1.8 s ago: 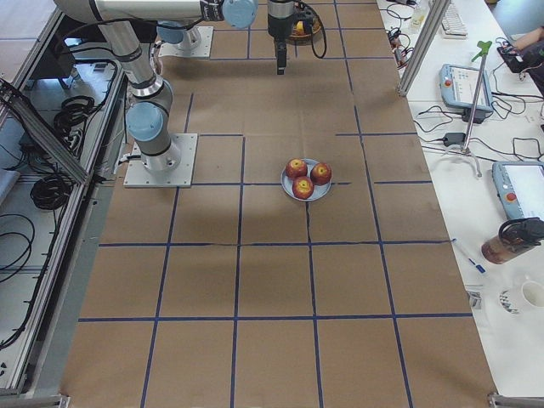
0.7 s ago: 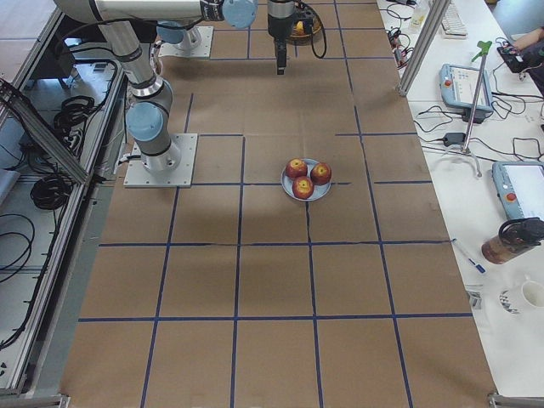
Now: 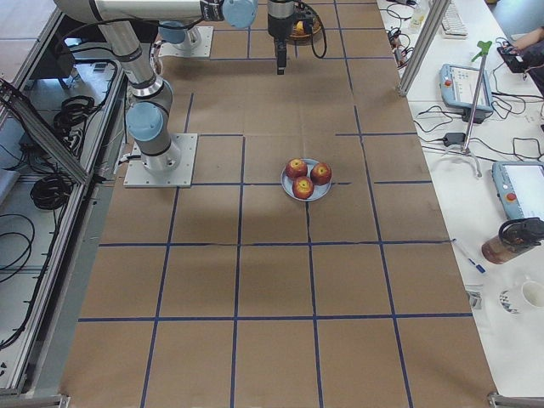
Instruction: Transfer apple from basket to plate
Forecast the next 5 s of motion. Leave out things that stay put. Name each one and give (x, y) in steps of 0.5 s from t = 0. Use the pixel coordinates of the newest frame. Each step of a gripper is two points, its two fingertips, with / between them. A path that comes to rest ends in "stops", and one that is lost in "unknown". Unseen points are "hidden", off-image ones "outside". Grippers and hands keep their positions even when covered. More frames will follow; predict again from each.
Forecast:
yellow-red apple: (300, 26) (300, 26) (300, 26) (300, 26) (300, 26) (300, 26) (300, 26) (301, 25) (301, 24) (305, 21) (307, 43)
robot's left gripper: outside outside outside/(299, 9) (306, 9)/(301, 18) (309, 17)/(304, 26) (308, 22)/(303, 31) (307, 27)/(303, 35) (308, 27)/(305, 33) (310, 15)/(308, 22) (310, 30)/(309, 37) (316, 60)/(316, 68)

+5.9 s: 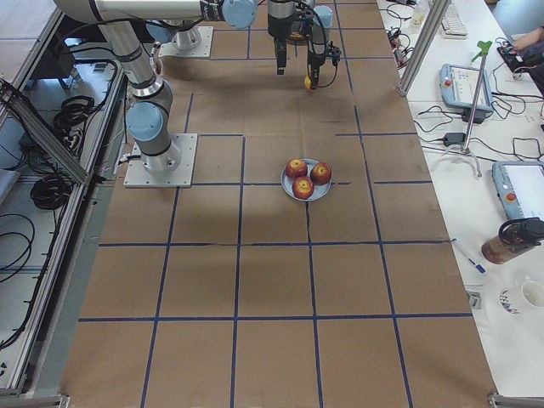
robot's left gripper: (314, 81)/(314, 89) (312, 84)/(312, 92) (311, 84)/(311, 93) (310, 83)/(309, 94) (311, 59)/(311, 72) (306, 6)/(305, 18) outside outside stops
robot's right gripper: (279, 58)/(281, 74) (279, 58)/(281, 74) (279, 58)/(281, 74) (279, 58)/(281, 74) (279, 58)/(281, 74) (279, 57)/(281, 74) (284, 56)/(284, 73) (293, 48)/(294, 63) (304, 49)/(304, 63) (308, 59)/(308, 72) (313, 73)/(313, 86)

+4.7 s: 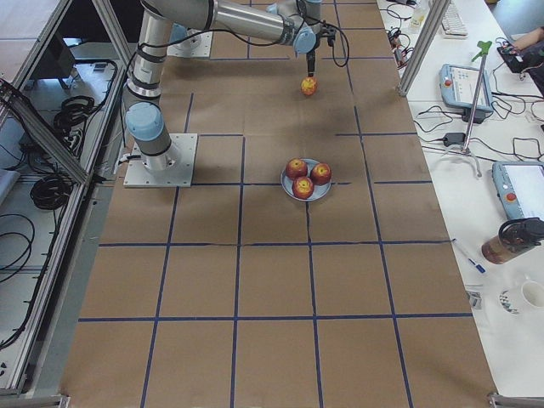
yellow-red apple: (309, 86) (309, 86) (309, 86) (311, 82) (313, 77) (311, 91) (309, 116) (307, 147) (306, 165) stops
robot's right gripper: (311, 64)/(311, 77) (312, 78)/(312, 90) (309, 82)/(309, 94) (307, 86)/(308, 94) (312, 73)/(312, 81) (309, 84)/(311, 93) (304, 130)/(308, 140) (304, 159)/(307, 171) (303, 164)/(306, 175) (304, 162)/(309, 177) (312, 147)/(319, 166)

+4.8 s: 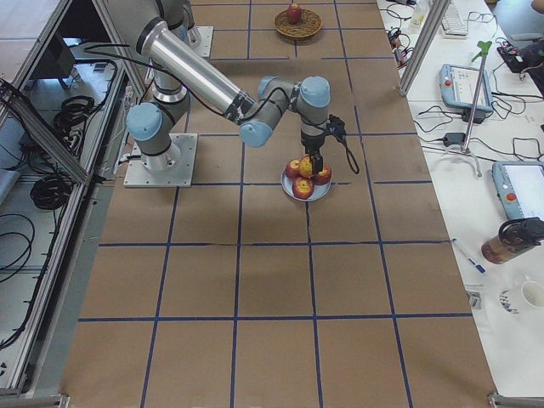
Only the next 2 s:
robot's right gripper: (309, 155)/(315, 174) (313, 122)/(321, 142) (294, 73)/(298, 92) (281, 55)/(284, 72) (281, 56)/(283, 73)

